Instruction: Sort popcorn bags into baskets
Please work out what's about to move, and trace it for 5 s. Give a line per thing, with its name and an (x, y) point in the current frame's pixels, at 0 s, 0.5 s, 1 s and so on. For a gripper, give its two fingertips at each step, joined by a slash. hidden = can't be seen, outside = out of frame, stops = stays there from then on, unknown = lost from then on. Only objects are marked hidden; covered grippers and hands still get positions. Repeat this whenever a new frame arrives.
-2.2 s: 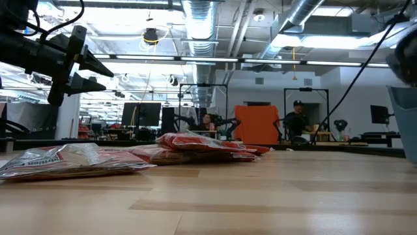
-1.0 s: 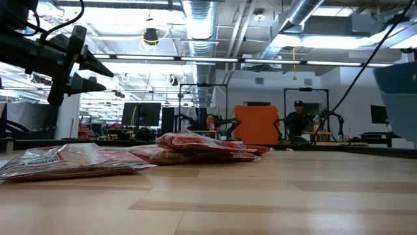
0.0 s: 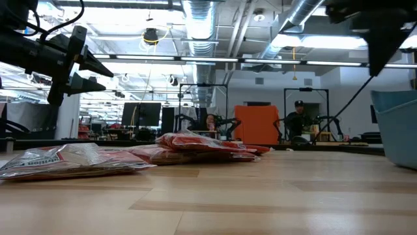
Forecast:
blue plastic basket: (400, 129) (407, 125) (410, 122) stops
red popcorn bag: (238, 150) (238, 150) (238, 150) (238, 150) (237, 151) (237, 151) (272, 101) (316, 39) (342, 1) hidden hidden
robot's right gripper: (372, 76)/(372, 75) (414, 101)/(414, 101) (401, 76)/(401, 76) (269, 64)/(272, 66) (243, 135)/(246, 131) (242, 161)/(244, 150) (244, 136)/(244, 136) (299, 7)/(299, 8) outside outside outside

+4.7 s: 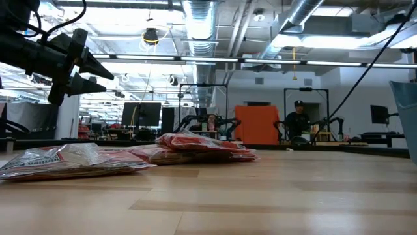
red popcorn bag: (202, 143) (202, 143) (202, 143) (202, 143) (202, 143) (202, 143) (220, 149) (240, 150) stops
popcorn bag with nutrition label: (73, 162) (73, 162) (73, 162) (73, 162) (73, 162) (73, 162) (68, 162) (60, 163) stops
robot's right gripper: outside outside outside (414, 60)/outside (263, 38)/(277, 48) (191, 105)/(220, 118) (184, 142)/(219, 148) (218, 131)/(247, 130) (249, 125)/(268, 121) (276, 84)/(296, 95) (243, 139)/(266, 153)

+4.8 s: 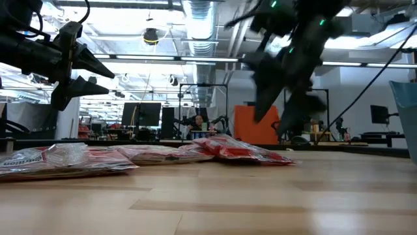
red popcorn bag: (241, 150) (240, 151) (235, 123) (300, 67) (373, 44) hidden hidden hidden hidden hidden hidden
robot's right gripper: (253, 121)/(276, 135) (242, 147)/(262, 159) (245, 109)/(247, 111) (303, 51)/(303, 52) outside outside outside outside outside (242, 30)/(249, 46) (231, 142)/(256, 159)

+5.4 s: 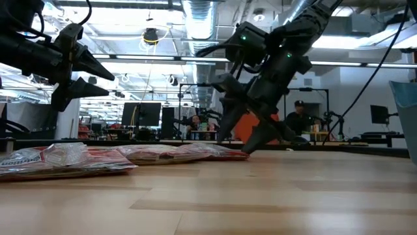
red popcorn bag: (210, 152) (207, 151) (221, 113) (303, 52) (382, 47) hidden hidden hidden hidden hidden hidden
robot's right gripper: (219, 143)/(242, 160) (232, 154)/(234, 155) (246, 97)/(246, 97) (316, 17)/(317, 18) outside outside outside outside outside outside outside

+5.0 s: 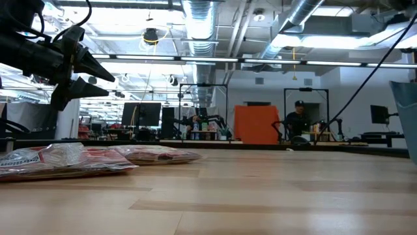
red popcorn bag: (152, 155) (152, 155) (152, 155) (155, 155) (158, 155) (169, 154) (176, 150) (182, 146) (186, 134) (188, 129) (180, 127)
robot's left gripper: (110, 93)/(114, 80) (93, 101)/(91, 86) (104, 109)/(106, 96) (101, 148)/(108, 134) (113, 168)/(123, 149) (123, 166)/(128, 157) (134, 147)/(134, 147) (146, 122)/(146, 122) (153, 101)/(153, 101) (160, 86)/(160, 86) (165, 89)/(165, 89)
robot's right gripper: outside outside (271, 39)/(284, 64) (271, 78)/(287, 96) (266, 78)/(283, 95) (229, 81)/(246, 93) (206, 102)/(224, 114) (204, 106)/(218, 115) (204, 106)/(212, 117) (198, 106)/(202, 121) (195, 107)/(195, 111)

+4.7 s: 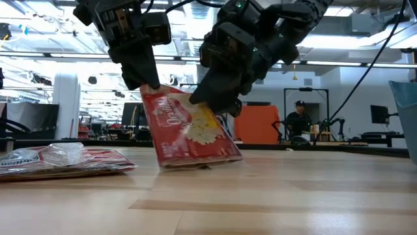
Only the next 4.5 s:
red popcorn bag: (188, 128) (185, 124) (240, 92) (358, 3) (407, 29) (413, 37) hidden (412, 99) stops
robot's left gripper: (162, 88)/(162, 88) (168, 88)/(168, 88) (169, 66)/(168, 56) (165, 53)/(166, 40) (164, 54)/(165, 41) (165, 54)/(166, 41) (165, 55)/(167, 42) (152, 66)/(153, 54) (78, 130)/(77, 122) (71, 142)/(69, 131)
robot's right gripper: (192, 98)/(195, 115) (195, 108)/(196, 110) (240, 65)/(240, 66) outside outside outside outside outside outside (388, 16)/(396, 41)

